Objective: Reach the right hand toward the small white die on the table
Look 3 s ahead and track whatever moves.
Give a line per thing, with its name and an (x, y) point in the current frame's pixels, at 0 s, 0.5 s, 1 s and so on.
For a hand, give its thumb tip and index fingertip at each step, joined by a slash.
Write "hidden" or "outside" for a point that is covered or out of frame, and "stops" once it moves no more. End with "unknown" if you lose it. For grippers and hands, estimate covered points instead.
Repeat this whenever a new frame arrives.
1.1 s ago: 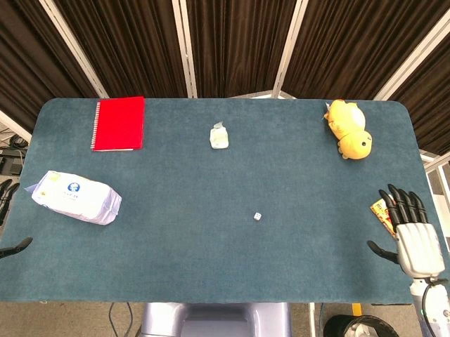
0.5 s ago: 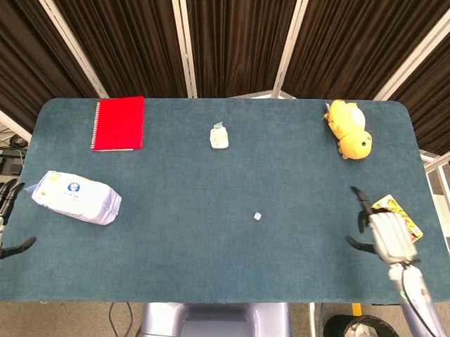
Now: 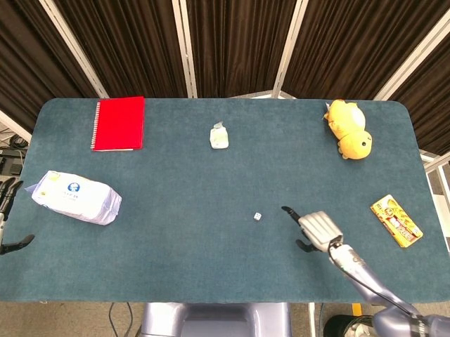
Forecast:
right robot hand: (297, 241)/(283, 208) (284, 245)/(269, 213) (271, 248)/(254, 218) (269, 247)/(252, 218) (274, 246)/(257, 216) (274, 253)/(257, 224) (272, 259)/(252, 231)

